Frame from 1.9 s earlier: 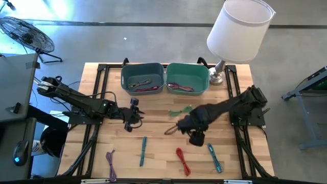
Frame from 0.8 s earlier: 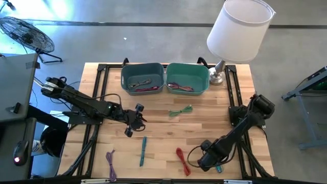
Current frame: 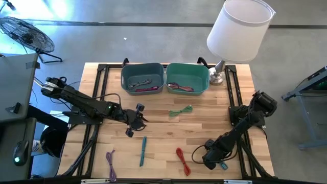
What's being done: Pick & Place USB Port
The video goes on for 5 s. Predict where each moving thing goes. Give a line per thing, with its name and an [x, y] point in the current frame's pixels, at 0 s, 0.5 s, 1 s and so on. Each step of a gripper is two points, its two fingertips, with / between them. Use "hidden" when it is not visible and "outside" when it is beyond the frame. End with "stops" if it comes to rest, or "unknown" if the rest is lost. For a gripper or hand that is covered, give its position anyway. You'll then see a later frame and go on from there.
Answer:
bundled turquoise USB cable: [218, 159] [190, 134] [176, 133] [167, 128] [160, 121] [155, 113] [151, 102] [147, 91] [146, 85] [147, 86] [148, 87]
robot's left gripper: [149, 121]/[147, 125] [157, 120]/[155, 124] [159, 120]/[158, 125] [162, 113]/[160, 123] [162, 116]/[159, 127] [160, 121]/[160, 121] [155, 91]/[155, 91] [146, 79]/[146, 81] [148, 82]/[149, 92] [155, 104]/[149, 114] [153, 121]/[146, 130]
robot's right gripper: [217, 157]/[217, 156] [191, 134]/[192, 134] [174, 131]/[174, 131] [171, 131]/[171, 131] [162, 120]/[162, 120] [158, 118]/[157, 116] [167, 122]/[166, 118] [169, 120]/[168, 116] [176, 118]/[176, 115] [183, 117]/[182, 114] [182, 116]/[180, 111]

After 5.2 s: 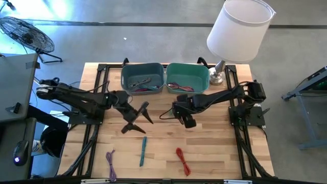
bundled green USB cable: hidden [180, 111] [180, 112] [179, 111] [180, 107] hidden hidden [193, 83] stops
robot's left gripper: [154, 124]/[147, 133] [154, 126]/[148, 135] [155, 122]/[150, 132] [155, 120]/[150, 129] [155, 121]/[150, 130] [153, 122]/[148, 131] [152, 123]/[147, 132] [143, 131]/[141, 141] [141, 139]/[141, 144] [144, 144]/[144, 147] [151, 150]/[152, 151]
robot's right gripper: [182, 116]/[180, 110] [186, 115]/[185, 108] [187, 114]/[186, 111] [190, 115]/[190, 115] [188, 94]/[188, 94] [192, 85]/[193, 82] [187, 105]/[187, 99] [185, 117]/[184, 112] [186, 121]/[185, 116] [186, 122]/[185, 117] [189, 122]/[188, 118]

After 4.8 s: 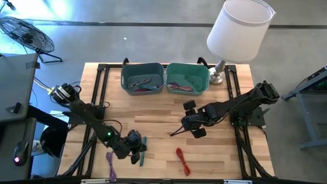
robot's left gripper: [147, 148]/[148, 149] [155, 149]/[155, 149] [155, 145]/[155, 145] [156, 150]/[156, 150] [155, 151]/[155, 151] [154, 154]/[154, 154] [154, 156]/[154, 156] [129, 152]/[129, 152] [106, 161]/[106, 161] [107, 160]/[109, 163] [110, 163]/[114, 168]
robot's right gripper: [187, 122]/[186, 118] [193, 133]/[190, 128] [201, 142]/[199, 137] [199, 151]/[197, 146] [196, 165]/[194, 160] [185, 159]/[184, 153] [184, 164]/[182, 158] [183, 164]/[181, 157] [181, 158]/[178, 152] stops

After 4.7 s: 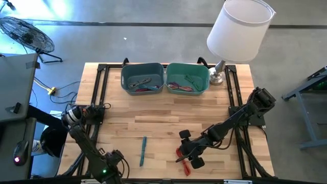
bundled purple USB cable: hidden hidden hidden [111, 165] [114, 166] [121, 156] [130, 142] [139, 129] [146, 133] [152, 138] [154, 140]
robot's left gripper: [107, 162]/[111, 167] [108, 163]/[113, 168] [108, 163]/[112, 168] [108, 164]/[112, 169] [111, 164]/[116, 168] [115, 167]/[116, 167] [127, 152]/[127, 152] [138, 127]/[138, 127] [146, 128]/[146, 128] [154, 136]/[154, 136] [154, 137]/[154, 137]
robot's right gripper: [181, 157]/[179, 151] [182, 158]/[179, 152] [182, 159]/[180, 153] [182, 159]/[180, 153] [186, 159]/[183, 154] [191, 163]/[187, 157] [185, 163]/[181, 157] [165, 146]/[163, 141] [162, 145]/[160, 140] [160, 132]/[161, 126] [162, 149]/[161, 143]

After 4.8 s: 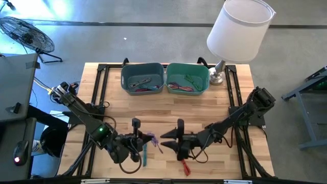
bundled purple USB cable: [153, 140] [154, 141] [155, 142] [156, 143] [158, 143] [160, 141] [161, 140] [172, 111] hidden hidden hidden
robot's left gripper: [154, 137]/[154, 137] [154, 137]/[154, 137] [155, 138]/[155, 138] [156, 140]/[156, 140] [156, 140]/[156, 140] [161, 136]/[161, 136] [161, 135]/[161, 138] [159, 132]/[159, 139] [153, 128]/[153, 134] [152, 125]/[151, 132] [151, 125]/[151, 131]
robot's right gripper: [161, 143]/[161, 137] [160, 148]/[159, 141] [160, 148]/[158, 141] [159, 146]/[157, 140] [159, 147]/[158, 141] [159, 145]/[158, 140] [159, 140]/[158, 140] [163, 119]/[163, 119] [173, 83]/[173, 82] [180, 73]/[180, 72] [177, 78]/[180, 72]

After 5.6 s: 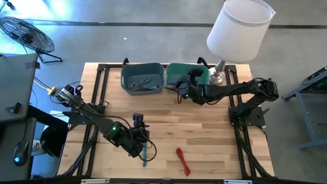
slim teal USB cable bundle: [145, 151] [145, 151] [145, 151] [145, 151] [145, 151] [145, 151] [145, 151] [149, 147] [137, 111] [139, 82] [143, 83]
robot's left gripper: [150, 125]/[149, 131] [140, 136]/[142, 142] [136, 150]/[140, 154] [140, 150]/[144, 153] [143, 149]/[148, 152] [143, 149]/[148, 152] [142, 150]/[147, 153] [145, 143]/[146, 144] [135, 110]/[135, 110] [132, 81]/[132, 81] [145, 75]/[145, 77]
robot's right gripper: [182, 75]/[187, 68] [175, 97]/[177, 90] [173, 110]/[174, 102] [177, 119]/[176, 112] [179, 126]/[178, 119] [180, 128]/[178, 121] [181, 128]/[179, 121] [181, 128]/[179, 121] [174, 123]/[174, 118] [172, 118]/[172, 113] [176, 116]/[177, 111]

